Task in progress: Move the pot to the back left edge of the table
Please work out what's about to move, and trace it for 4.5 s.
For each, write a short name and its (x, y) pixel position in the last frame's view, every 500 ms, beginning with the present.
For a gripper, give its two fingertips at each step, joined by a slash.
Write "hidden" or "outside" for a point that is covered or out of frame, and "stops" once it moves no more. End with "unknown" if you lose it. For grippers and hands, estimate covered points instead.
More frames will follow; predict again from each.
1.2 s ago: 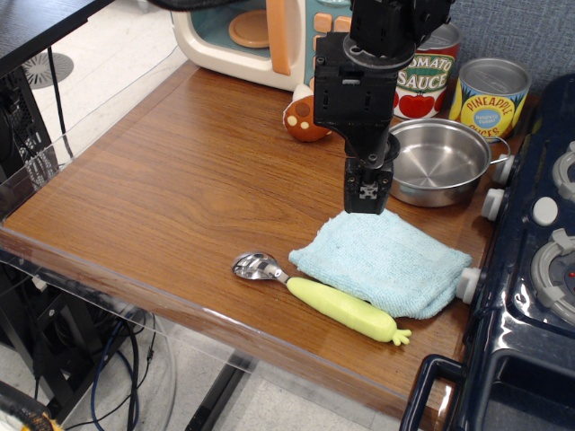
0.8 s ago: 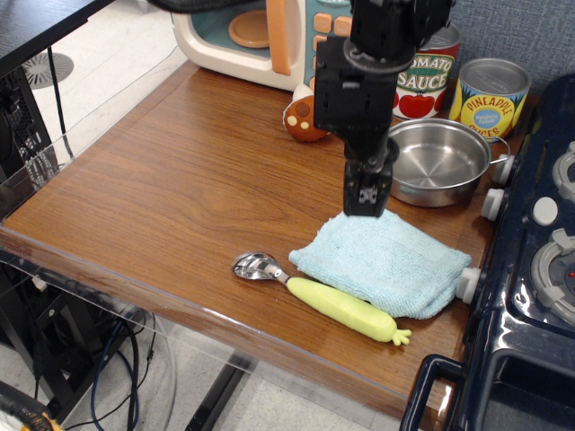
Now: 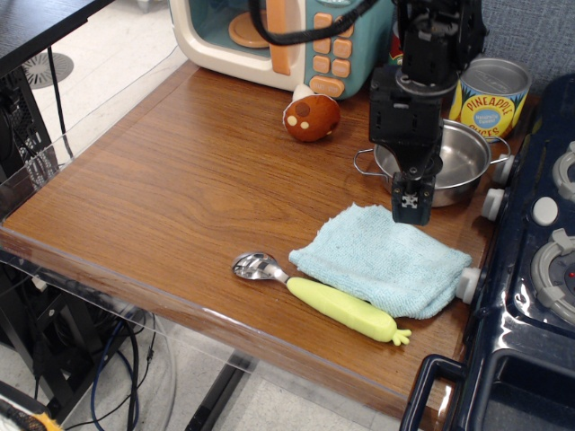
silver metal pot: (433, 163) (433, 163) (434, 164) (434, 172) (372, 124) (264, 89) (182, 84) (175, 92) (180, 97) (181, 98)
black robot gripper: (411, 223)/(415, 172) (421, 233)/(424, 182) (423, 220)/(425, 196) (423, 218)/(425, 208) (367, 174)/(370, 165) (270, 136)/(269, 128) (197, 123)/(193, 116) (192, 126)/(189, 119) (198, 131)/(194, 123) (204, 143)/(188, 113)

